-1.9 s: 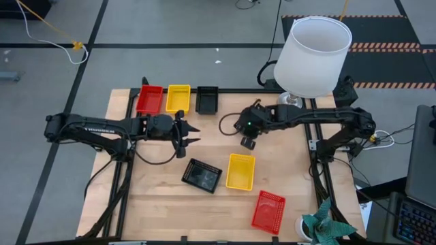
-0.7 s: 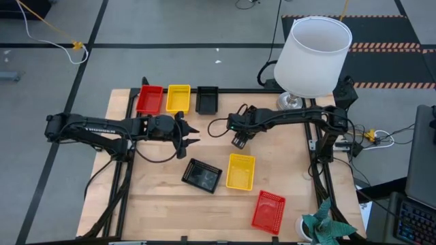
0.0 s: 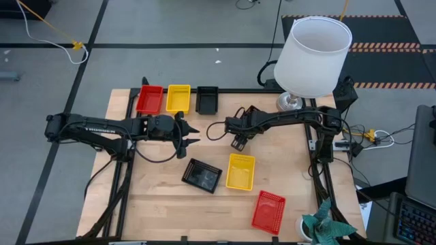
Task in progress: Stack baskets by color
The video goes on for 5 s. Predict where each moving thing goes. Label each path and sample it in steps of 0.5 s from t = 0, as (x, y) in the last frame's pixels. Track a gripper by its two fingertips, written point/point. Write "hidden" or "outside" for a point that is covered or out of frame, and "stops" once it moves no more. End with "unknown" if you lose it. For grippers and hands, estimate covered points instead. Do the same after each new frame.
black plastic basket: (251, 122) (250, 121) (244, 120) (232, 113) (218, 98) (211, 91) (209, 92) (206, 93) (207, 96) stops
robot's left gripper: (200, 132)/(200, 140) (199, 132)/(200, 140) (199, 132)/(200, 140) (196, 131)/(197, 139) (187, 128)/(188, 136) stops
robot's right gripper: (241, 137)/(244, 131) (243, 135)/(243, 134) (243, 134)/(243, 134) (232, 129)/(232, 128) (220, 116)/(220, 116) (211, 96)/(211, 95) (206, 98)/(206, 98) (209, 106)/(209, 106) (210, 109)/(210, 108) stops

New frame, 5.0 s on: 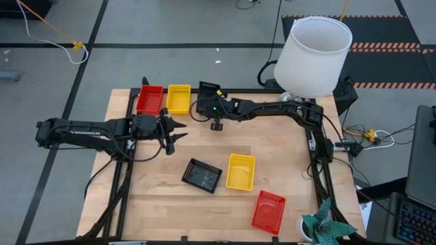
robot's left gripper: (186, 126)/(188, 133) (186, 126)/(188, 133) (186, 126)/(188, 134) (186, 129)/(187, 136) (187, 130)/(188, 137) (194, 140)/(195, 148) (196, 142)/(197, 150) stops
robot's right gripper: (210, 110)/(210, 109) (208, 111)/(209, 105) (215, 119)/(216, 111) (243, 133)/(245, 125) (257, 148)/(256, 139) (269, 181)/(266, 173) (283, 207)/(277, 199) (284, 216)/(278, 208) (287, 215)/(281, 208) (283, 213)/(279, 208) (282, 212)/(280, 210)

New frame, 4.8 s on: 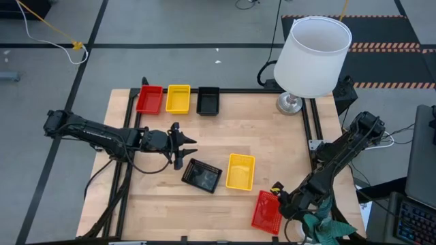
red plastic basket: (268, 212) (265, 207) (262, 202) (256, 191) (246, 176) (235, 164) (229, 158) (228, 157) (229, 157) (227, 154) (224, 148)
robot's left gripper: (197, 142)/(198, 150) (197, 142)/(198, 150) (199, 141)/(200, 149) (198, 146)/(198, 155) (209, 158)/(209, 167) (220, 165)/(218, 174) (218, 160)/(215, 169) (219, 158)/(217, 166) (220, 160)/(218, 166) (219, 165)/(219, 166) (218, 161)/(217, 161)
robot's right gripper: (283, 212)/(279, 209) (280, 210)/(280, 210) (278, 206)/(278, 206) (274, 190)/(274, 190) (263, 173)/(263, 172) (251, 162)/(251, 161) (243, 156)/(243, 155) (243, 156)/(242, 156) (243, 156)/(243, 156) (242, 155)/(241, 153) (242, 157)/(238, 147)

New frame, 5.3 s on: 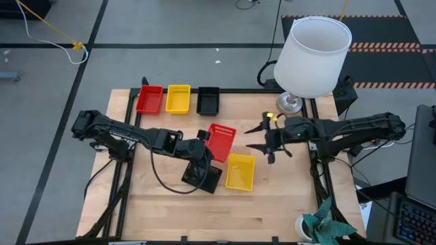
red plastic basket: (219, 142) (202, 125) (181, 103) (161, 94) (157, 89) (152, 90) (150, 91) (150, 93) stops
robot's left gripper: (214, 157)/(214, 157) (197, 141)/(197, 142) (178, 119)/(178, 120) (163, 110)/(163, 111) (159, 103)/(159, 103) (153, 107)/(153, 107) (147, 107)/(146, 108) (148, 105)/(147, 106) (148, 109)/(147, 109) (149, 107)/(148, 109) (146, 105)/(146, 107)
robot's right gripper: (246, 145)/(244, 133) (258, 142)/(257, 130) (260, 141)/(259, 130) (260, 141)/(259, 130) (260, 140)/(259, 129) (260, 140)/(259, 129) (260, 133)/(260, 121) stops

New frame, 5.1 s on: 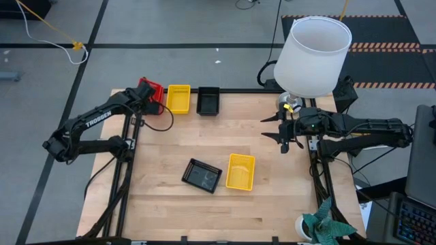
robot's left gripper: (146, 105)/(146, 107) (149, 102)/(149, 107) (149, 106)/(149, 110) (149, 108)/(149, 109) (149, 108)/(149, 108) (148, 103)/(148, 110) (152, 116)/(153, 118) (148, 114)/(148, 114) (146, 112)/(146, 112) (146, 112)/(146, 112) (147, 115)/(147, 115)

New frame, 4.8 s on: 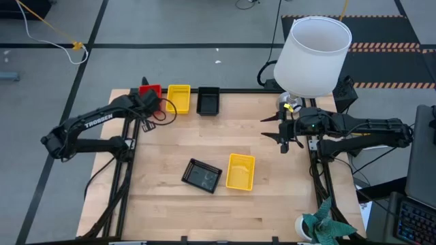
yellow plastic basket: (240, 171) (240, 171) (240, 171) (240, 171) (240, 171) (240, 171) (240, 171) (241, 171) (241, 165) (238, 157) (236, 146)
robot's left gripper: (146, 112)/(146, 112) (157, 127)/(157, 127) (183, 142)/(183, 142) (184, 145)/(184, 145) (187, 144)/(187, 146) (190, 147)/(190, 148) (190, 148)/(190, 149) (190, 148)/(190, 149) (191, 148)/(191, 149) (198, 148)/(198, 149) (202, 144)/(203, 152)
robot's right gripper: (261, 132)/(261, 121) (262, 132)/(263, 121) (251, 141)/(252, 131) (246, 181)/(246, 171) (251, 197)/(251, 186) (248, 193)/(248, 183) (245, 194)/(245, 185) (244, 189)/(244, 184) (245, 187)/(245, 186) (246, 179)/(246, 178) (242, 161)/(242, 161)

